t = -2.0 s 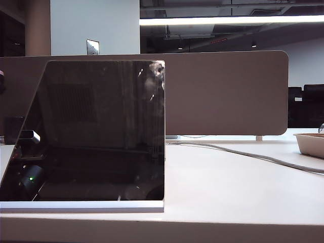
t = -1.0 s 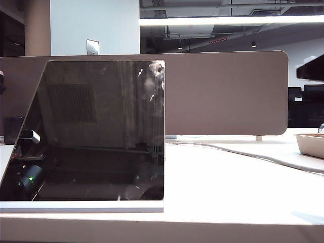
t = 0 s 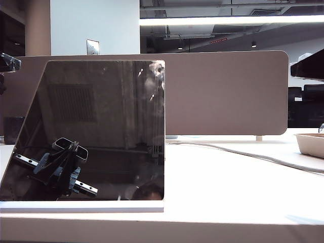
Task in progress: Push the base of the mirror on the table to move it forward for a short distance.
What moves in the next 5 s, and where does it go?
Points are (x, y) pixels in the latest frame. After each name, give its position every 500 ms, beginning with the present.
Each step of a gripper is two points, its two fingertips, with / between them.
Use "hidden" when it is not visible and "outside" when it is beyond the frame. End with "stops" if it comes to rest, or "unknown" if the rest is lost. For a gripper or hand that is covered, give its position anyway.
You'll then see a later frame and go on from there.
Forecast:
tabletop mirror with white folding stand: (91, 140) (91, 140) (91, 140) (91, 140) (91, 140) (91, 140) (91, 140) (93, 139) (95, 138) stops
robot's left gripper: (6, 62)/(6, 62) (22, 76)/(22, 76) outside (22, 183)/(22, 183) (43, 204)/(43, 204) (51, 214)/(51, 214) (55, 206)/(56, 206) (60, 205)/(60, 205) (64, 201)/(64, 201) (64, 196)/(64, 196) (72, 200)/(72, 200)

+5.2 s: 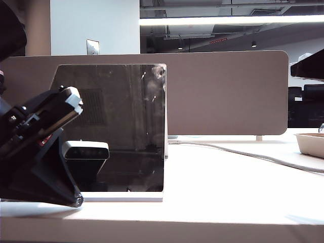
robot's left gripper: (78, 201)/(78, 201) (99, 183)/(99, 183) (116, 177)/(116, 177) (115, 198)/(115, 198) (111, 199)/(111, 199) (103, 193)/(103, 193) (98, 189)/(98, 189) (111, 177)/(111, 177) (115, 156)/(115, 156) (75, 131)/(75, 131) (81, 183)/(81, 183)

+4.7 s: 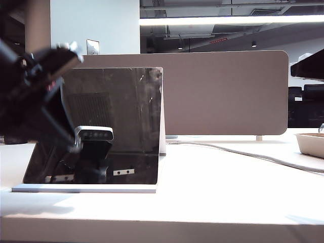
tabletop mirror with white folding stand: (99, 132) (99, 132) (99, 132) (101, 132) (104, 131) (108, 129) (108, 128) (110, 127) (113, 126) (114, 125) (118, 123)
robot's left gripper: (75, 146)/(75, 146) (85, 189)/(85, 189) (91, 193)/(91, 193) (100, 191)/(100, 191) (106, 188)/(106, 188) (115, 183)/(115, 183) (103, 176)/(103, 176) (110, 175)/(110, 175) (114, 173)/(114, 173) (107, 171)/(107, 171) (119, 166)/(119, 166)

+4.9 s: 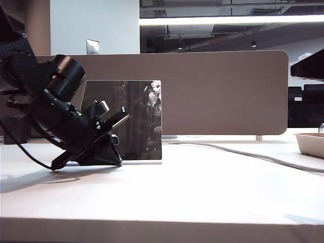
tabletop mirror with white folding stand: (118, 124) (119, 123) (120, 123) (127, 122) stops
robot's left gripper: (117, 167)/(117, 167) (118, 164)/(118, 164) (106, 162)/(106, 162) (113, 158)/(113, 158) (111, 157)/(111, 157) (111, 155)/(111, 155) (112, 157)/(112, 157) (90, 151)/(90, 151) (63, 70)/(63, 70) (9, 13)/(9, 13) outside

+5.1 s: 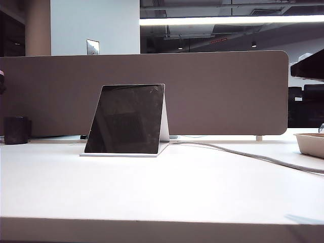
robot's right gripper: (295, 70)/(295, 70) (295, 70)/(295, 70) (295, 70)/(295, 70) (295, 70)/(295, 70) (295, 70)/(295, 70) (295, 70)/(295, 70) (295, 70)/(295, 70) (295, 70)/(295, 70) (295, 70)/(295, 70) (295, 70)/(295, 70) outside

